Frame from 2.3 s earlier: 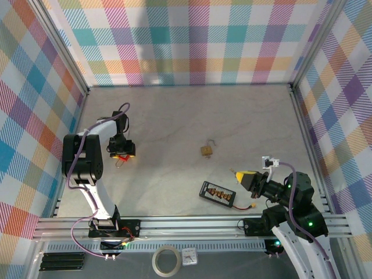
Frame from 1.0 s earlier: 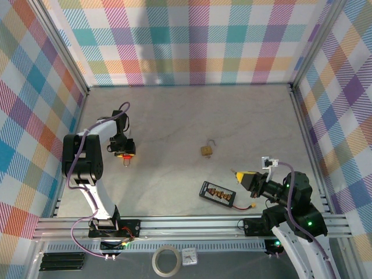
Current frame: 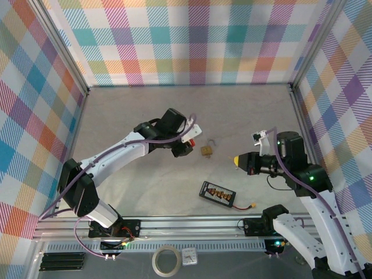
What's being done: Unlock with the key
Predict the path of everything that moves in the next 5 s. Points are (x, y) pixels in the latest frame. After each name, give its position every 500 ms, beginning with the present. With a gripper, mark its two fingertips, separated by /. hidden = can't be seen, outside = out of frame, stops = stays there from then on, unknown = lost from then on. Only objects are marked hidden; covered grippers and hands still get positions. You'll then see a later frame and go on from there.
small silver key: (235, 163) (230, 167) (227, 170) (225, 171) (224, 171) (224, 171) (224, 172) (224, 175) (225, 178) (222, 177) (219, 175)
robot's left gripper: (186, 142)/(190, 148) (203, 154)/(203, 162) (208, 159)/(207, 168) (210, 162)/(209, 171) (210, 163)/(209, 172) (211, 164)/(210, 173) (212, 164)/(210, 173) (212, 167)/(210, 176) (210, 173)/(208, 182) (209, 173)/(208, 182) (207, 170)/(206, 179)
robot's right gripper: (235, 160)/(235, 160) (231, 166)/(231, 166) (228, 169)/(228, 169) (225, 170)/(226, 170) (225, 170)/(225, 170) (225, 170)/(225, 170) (224, 170)/(224, 170) (224, 173)/(224, 173) (222, 178)/(222, 178) (220, 175)/(220, 175) (217, 173)/(218, 173)

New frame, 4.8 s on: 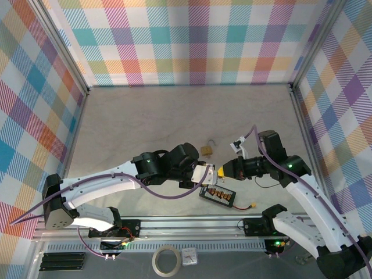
red padlock: hidden hidden hidden hidden hidden (216, 160) (219, 159) hidden (217, 165) (221, 156) (219, 151)
small silver key: (219, 175) hidden hidden hidden hidden (224, 162) (227, 162) hidden (224, 162) (228, 150) (226, 146)
robot's left gripper: (207, 171)/(206, 180) (209, 171)/(208, 180) (213, 167)/(213, 176) (213, 170)/(213, 179) (213, 160)/(214, 168) (215, 158)/(216, 166) (217, 159)/(219, 167) (212, 164)/(213, 173) (214, 165)/(215, 173) (218, 152)/(221, 159) (220, 151)/(223, 158)
robot's right gripper: (218, 173)/(218, 173) (219, 172)/(219, 172) (220, 170)/(221, 170) (217, 172)/(217, 172) (218, 163)/(219, 163) (221, 162)/(221, 162) (232, 156)/(236, 168) (235, 158)/(242, 163) (229, 166)/(236, 169) (222, 174)/(227, 175) (219, 170)/(225, 170)

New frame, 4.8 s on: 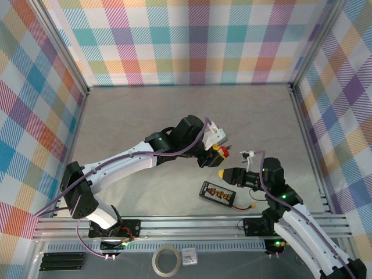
red padlock: (222, 153) (212, 148) (194, 144) hidden hidden (184, 166) hidden hidden (178, 171) stops
small silver key: (229, 148) (223, 144) hidden hidden hidden (191, 166) hidden hidden (188, 172) stops
robot's left gripper: (221, 152)/(224, 158) (209, 146)/(213, 152) (186, 140)/(190, 146) (185, 136)/(188, 142) (189, 147)/(192, 153) (186, 162)/(187, 169) (182, 164)/(182, 171) (182, 168)/(182, 175) (178, 151)/(184, 164) (164, 172)/(167, 172) (163, 174)/(164, 174)
robot's right gripper: (219, 172)/(223, 172) (224, 167)/(234, 167) (227, 168)/(238, 168) (230, 171)/(241, 171) (230, 171)/(241, 171) (230, 172)/(242, 172) (231, 175)/(243, 174) (232, 176)/(244, 175) stops

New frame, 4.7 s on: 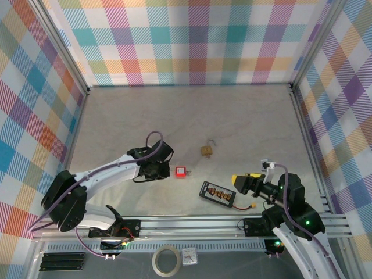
red padlock: (178, 171) (178, 171) (178, 171) (178, 171) (178, 171) (178, 170) (177, 169) (177, 169) (177, 169) (178, 168) (182, 163)
small silver key: (188, 172) (188, 172) (188, 172) (188, 172) (188, 172) (186, 174) (182, 178) (181, 178) (181, 178) (181, 178) (182, 174)
robot's left gripper: (162, 174)/(163, 174) (165, 173)/(165, 173) (171, 163)/(171, 163) (168, 162)/(169, 162) (165, 172)/(165, 172) (169, 167)/(169, 167) (173, 162)/(173, 162) (166, 156)/(180, 154) (169, 170)/(185, 169) (173, 170)/(183, 170) (178, 162)/(185, 162)

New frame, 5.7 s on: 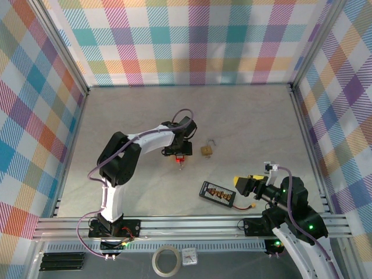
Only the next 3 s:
robot's left gripper: (172, 153)/(186, 152) (148, 137)/(169, 134) (115, 148)/(137, 145) (119, 146)/(139, 145) (119, 136)/(138, 135) stops
robot's right gripper: (235, 178)/(247, 176) (232, 167)/(249, 170) (261, 142)/(281, 149) (255, 141)/(275, 144) (251, 122)/(271, 124) (247, 138)/(267, 139) (248, 131)/(267, 132)

